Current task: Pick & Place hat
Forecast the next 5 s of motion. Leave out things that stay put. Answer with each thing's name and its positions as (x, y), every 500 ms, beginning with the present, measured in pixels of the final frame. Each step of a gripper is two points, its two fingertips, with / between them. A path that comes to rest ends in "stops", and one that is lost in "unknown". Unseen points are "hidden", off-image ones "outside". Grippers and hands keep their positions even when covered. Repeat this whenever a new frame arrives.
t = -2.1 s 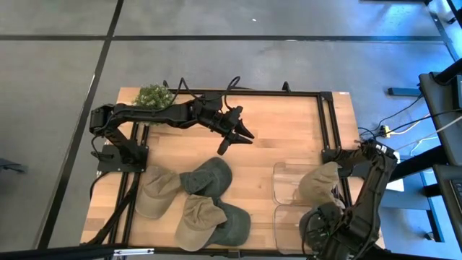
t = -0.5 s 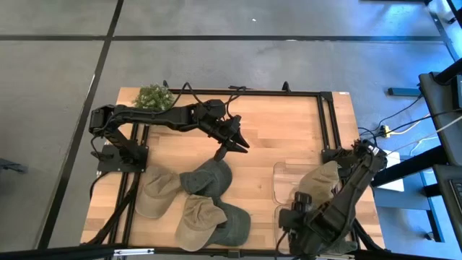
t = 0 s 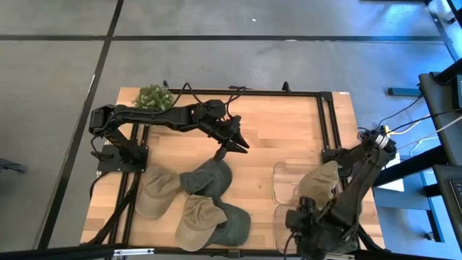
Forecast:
robot's left gripper: (248, 148)/(247, 152) (248, 148)/(247, 152) (249, 148)/(247, 152) (249, 148)/(247, 152) (241, 140)/(240, 144) (214, 146)/(214, 150) (203, 145)/(204, 149) (203, 131)/(204, 136) (194, 143)/(198, 147) (187, 163)/(192, 164) (183, 178)/(188, 178)
robot's right gripper: (292, 236)/(293, 222) (294, 237)/(294, 223) (304, 236)/(303, 223) (311, 225)/(314, 212) (294, 212)/(298, 199) (263, 195)/(264, 181) (246, 174)/(244, 163) (241, 154)/(240, 143) (239, 143)/(240, 133) stops

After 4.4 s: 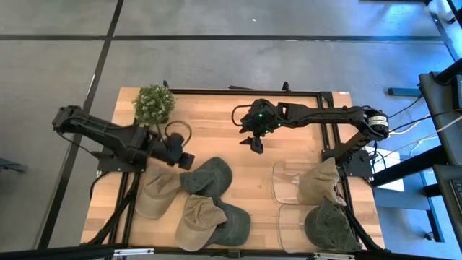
dark green cap: (208, 178) (208, 178) (208, 178) (209, 178) (209, 178) (208, 171) (203, 152) (210, 155) (213, 164) (212, 170) (213, 171)
robot's left gripper: (186, 161)/(191, 163) (183, 177)/(189, 178) (181, 179)/(187, 180) (184, 178)/(190, 179) (186, 179)/(188, 179) (193, 169)/(193, 169) (206, 147)/(206, 147) (218, 153)/(218, 153) (218, 156)/(218, 156) (212, 162)/(212, 162) (211, 163)/(211, 163)
robot's right gripper: (240, 143)/(240, 133) (240, 143)/(240, 133) (240, 143)/(240, 133) (240, 143)/(240, 133) (239, 143)/(239, 132) (239, 143)/(239, 132) (229, 130)/(229, 118) (230, 136)/(225, 124) (225, 143)/(221, 130) (225, 152)/(222, 142) (232, 158)/(227, 153)

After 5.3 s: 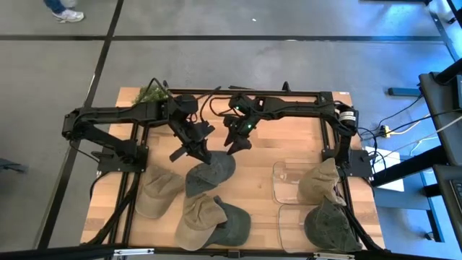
dark green cap: (211, 172) (214, 166) (217, 160) (224, 151) (229, 139) (231, 127) (233, 116) (233, 110) (234, 109) (232, 115) (231, 121)
robot's left gripper: (210, 163)/(210, 163) (212, 158)/(212, 158) (212, 157)/(212, 157) (209, 140)/(208, 140) (198, 111)/(198, 112) (223, 115)/(223, 116) (228, 118)/(227, 119) (228, 117)/(227, 121) (229, 115)/(226, 122) (229, 114)/(226, 122) (226, 119)/(223, 127)
robot's right gripper: (228, 155)/(225, 147) (234, 164)/(229, 160) (230, 162)/(229, 161) (237, 160)/(236, 159) (248, 135)/(248, 134) (249, 120)/(249, 119) (250, 121)/(249, 120) (250, 121)/(249, 120) (250, 119)/(250, 118) (249, 124)/(248, 123) (247, 126)/(246, 125)

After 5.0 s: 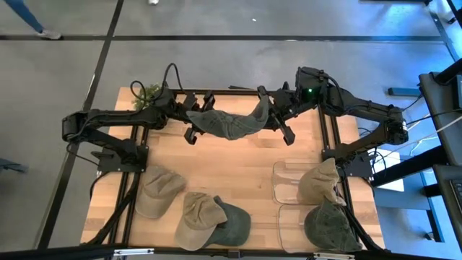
dark green cap: (231, 121) (232, 121) (230, 118) (227, 121) (226, 120) (225, 121) (227, 123) (233, 126) (236, 132) (236, 137) (236, 137)
robot's left gripper: (226, 119)/(223, 127) (226, 121)/(223, 129) (226, 121)/(223, 129) (225, 125)/(221, 132) (226, 126)/(222, 133) (224, 124)/(219, 131) (219, 127)/(218, 130) (218, 134)/(218, 134) (220, 144)/(220, 144) (218, 147)/(217, 147) (218, 147)/(217, 147)
robot's right gripper: (247, 126)/(246, 125) (247, 127)/(247, 126) (244, 128)/(244, 127) (243, 129)/(242, 128) (243, 128)/(242, 127) (242, 129)/(241, 128) (239, 129)/(239, 128) (245, 140)/(242, 135) (264, 113)/(266, 103) (254, 120)/(252, 113) (250, 130)/(247, 124)

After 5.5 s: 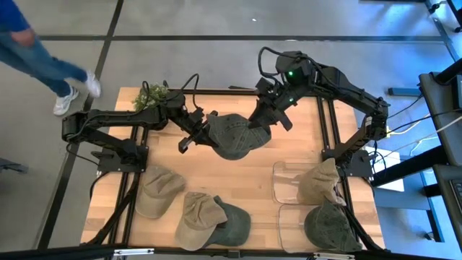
dark green cap: (236, 135) (235, 134) (260, 139) (275, 164) (296, 203) (303, 229) (311, 230) (312, 226) (311, 223) (310, 224) (310, 228)
robot's left gripper: (219, 145)/(219, 146) (222, 141)/(221, 143) (217, 130)/(213, 134) (221, 118)/(218, 123) (224, 123)/(222, 128) (227, 131)/(224, 136) (228, 130)/(226, 135) stops
robot's right gripper: (248, 128)/(247, 125) (248, 126)/(247, 125) (262, 128)/(262, 127) (279, 153)/(280, 153) (294, 194)/(295, 193) (300, 230)/(302, 229) (311, 230)/(312, 229) (313, 229)/(314, 229) (307, 222)/(309, 221) (314, 231)/(316, 230) (314, 232)/(317, 231)

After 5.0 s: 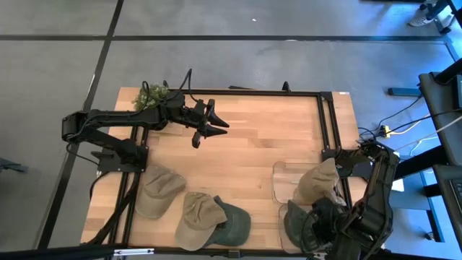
dark green cap: (310, 228) (309, 232) (310, 233) (310, 233) (308, 237) (306, 242) (310, 237) (307, 238) (294, 241) (279, 238) (279, 249)
robot's right gripper: (314, 232)/(317, 231) (302, 228)/(311, 222) (331, 248)/(336, 236) (326, 253)/(328, 240) (332, 257)/(332, 256) outside (327, 251)/(336, 245) (326, 249)/(338, 245) (279, 227)/(284, 215) (271, 246)/(268, 233) outside/(278, 257)

